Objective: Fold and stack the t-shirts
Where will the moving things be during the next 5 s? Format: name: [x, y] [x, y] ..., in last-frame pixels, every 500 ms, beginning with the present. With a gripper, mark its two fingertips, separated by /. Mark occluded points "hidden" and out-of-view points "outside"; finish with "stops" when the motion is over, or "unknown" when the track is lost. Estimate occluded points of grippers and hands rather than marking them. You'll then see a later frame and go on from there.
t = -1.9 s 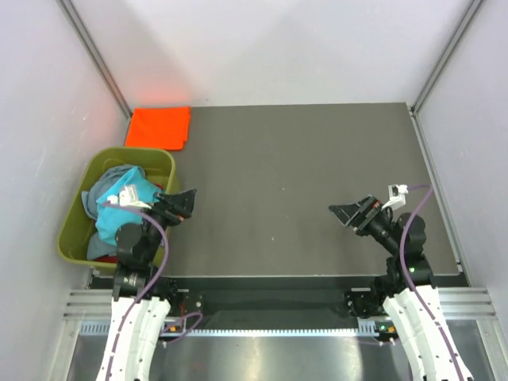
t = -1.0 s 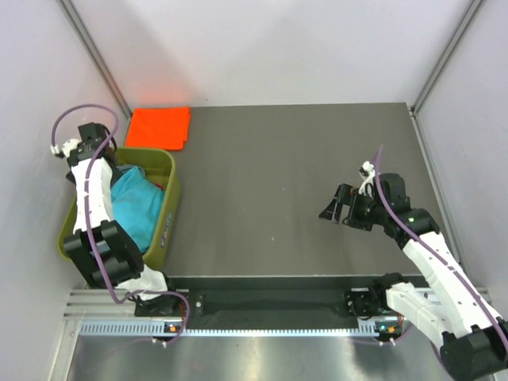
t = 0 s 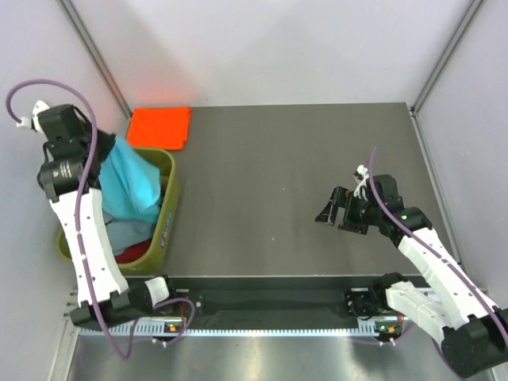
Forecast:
turquoise t-shirt: [127, 181] [220, 122] [271, 227] [271, 227] [271, 227] [281, 188] [285, 173] [284, 170] [282, 149] [282, 162] [282, 173]
robot's left gripper: [112, 137]/[112, 137] [217, 86]/[217, 86] [229, 202]/[243, 196] [246, 226]/[256, 223] [263, 222]/[271, 221] [267, 174]/[267, 174] [204, 122]/[204, 122] [235, 109]/[235, 109] [226, 88]/[226, 88] [204, 229]/[222, 218] [219, 179]/[234, 173]
robot's right gripper: [317, 219]/[338, 225] [317, 218]/[337, 226] [315, 223]/[335, 227] [297, 213]/[309, 213] [295, 215]/[298, 215] [322, 176]/[322, 176] [394, 149]/[394, 149] [351, 148]/[351, 148] [377, 126]/[377, 126] [343, 228]/[356, 238] [345, 180]/[360, 190]

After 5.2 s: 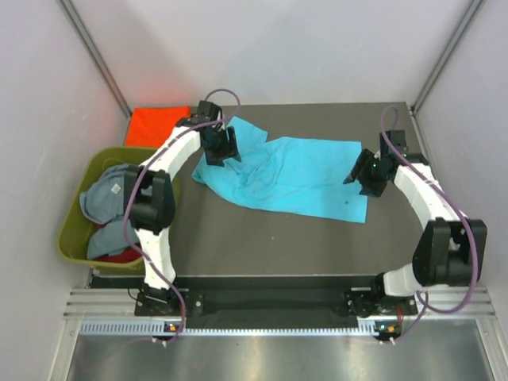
robot's left gripper: [224, 166]/[240, 161] [230, 176]/[243, 172] [232, 179]/[243, 176] [232, 179]/[243, 176] [229, 178]/[242, 175] [225, 155]/[238, 152] [220, 138]/[235, 135] [218, 138]/[229, 136] [226, 134]/[226, 134] [215, 143]/[229, 139] [226, 167]/[240, 166]
robot's right gripper: [347, 183]/[361, 192] [359, 192]/[370, 198] [367, 194]/[369, 195] [363, 193]/[368, 196] [366, 197]/[366, 197] [369, 197]/[369, 197] [368, 210]/[368, 210] [367, 212]/[367, 212] [365, 213]/[365, 213] [372, 227]/[372, 227] [368, 222]/[368, 222]

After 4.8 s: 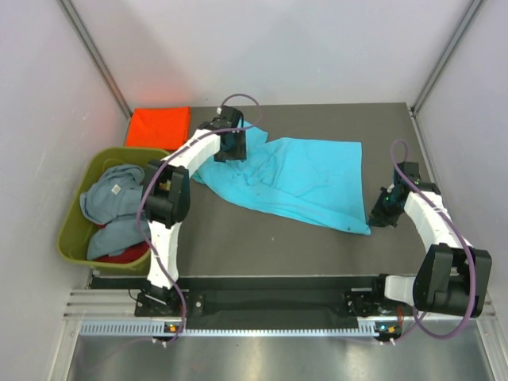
turquoise t-shirt: [284, 175] [284, 175] [284, 179] [281, 183] [279, 185] [282, 184] [280, 184] [281, 185] [285, 186] [291, 189] [290, 190]
robot's left gripper: [225, 161]/[240, 160] [229, 171]/[230, 171] [215, 182]/[215, 182] [191, 231]/[205, 227] [205, 208]/[218, 204] [201, 229]/[209, 226] [196, 240]/[214, 232] [197, 239]/[212, 231] [208, 234]/[221, 228] [208, 239]/[220, 228] [211, 250]/[218, 237]
robot's right gripper: [369, 224]/[369, 224] [367, 222]/[367, 222] [367, 222]/[367, 222] [364, 234]/[364, 234] [380, 221]/[380, 221] [382, 216]/[382, 216] [367, 215]/[367, 215] [363, 213]/[363, 213] [396, 224]/[396, 224] [413, 226]/[413, 226] [402, 221]/[402, 221]

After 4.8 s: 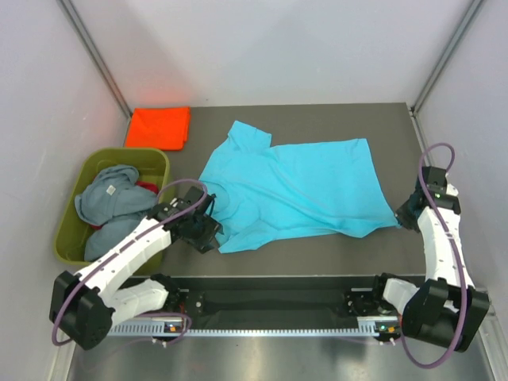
turquoise t-shirt: [290, 190] [290, 190] [290, 190] [290, 190] [290, 189] [288, 178] [285, 164] [278, 140] [224, 164] [254, 208] [298, 215]
robot's left gripper: [212, 247]/[221, 234] [213, 256]/[218, 245] [214, 256]/[218, 249] [219, 258]/[222, 251] [222, 245]/[222, 245] [230, 195]/[230, 195] [218, 119]/[218, 119] [214, 84]/[214, 84] [145, 56]/[145, 56] [97, 57]/[97, 57] [239, 103]/[239, 103]
robot's right gripper: [404, 223]/[404, 223] [398, 221]/[398, 221] [395, 220]/[395, 220] [394, 219]/[394, 219] [394, 218]/[394, 218] [395, 206]/[395, 206] [388, 169]/[388, 169] [399, 134]/[399, 134] [442, 99]/[442, 99] [475, 118]/[475, 118] [401, 141]/[401, 141]

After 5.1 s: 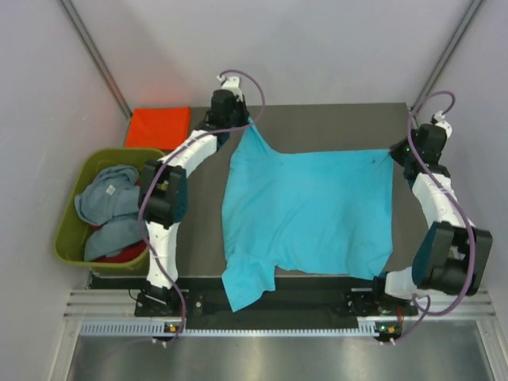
turquoise t-shirt: [302, 213] [311, 199] [315, 149] [312, 136] [296, 196] [301, 204] [305, 189] stops
robot's left gripper: [248, 113]/[248, 113] [251, 99]/[251, 99] [214, 25]/[214, 25] [90, 27]/[90, 27] [212, 70]/[212, 70] [244, 111]/[244, 111] [244, 93]/[244, 93] [239, 92]/[245, 91] [222, 103]/[237, 99] [212, 160]/[224, 157] [210, 204]/[219, 200]
robot's right gripper: [394, 147]/[394, 147] [407, 127]/[407, 127] [455, 75]/[455, 75] [491, 81]/[491, 81] [421, 121]/[421, 121] [398, 143]/[398, 143] [404, 136]/[404, 136] [400, 135]/[401, 136] [400, 146]/[409, 152] [371, 183]/[381, 190] [366, 206]/[377, 212]

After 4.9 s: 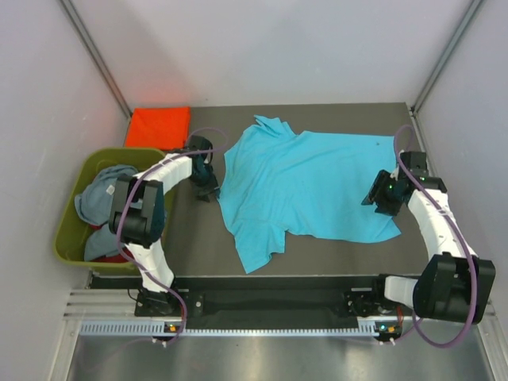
robot's left gripper: [209, 200]/[218, 197] [214, 202]/[220, 199] [206, 192]/[206, 192] [199, 190]/[206, 187] [206, 197]/[212, 194] [209, 194]/[214, 192] [210, 196]/[215, 194] [217, 219]/[224, 216] [218, 264]/[224, 262] [226, 263]/[233, 260] [234, 263]/[236, 262]
robot's right gripper: [365, 203]/[376, 210] [367, 212]/[378, 219] [384, 224]/[392, 231] [385, 240]/[389, 245] [390, 241]/[394, 246] [395, 237]/[402, 246] [393, 248]/[395, 251] [393, 242]/[393, 242] [392, 236]/[392, 236] stops

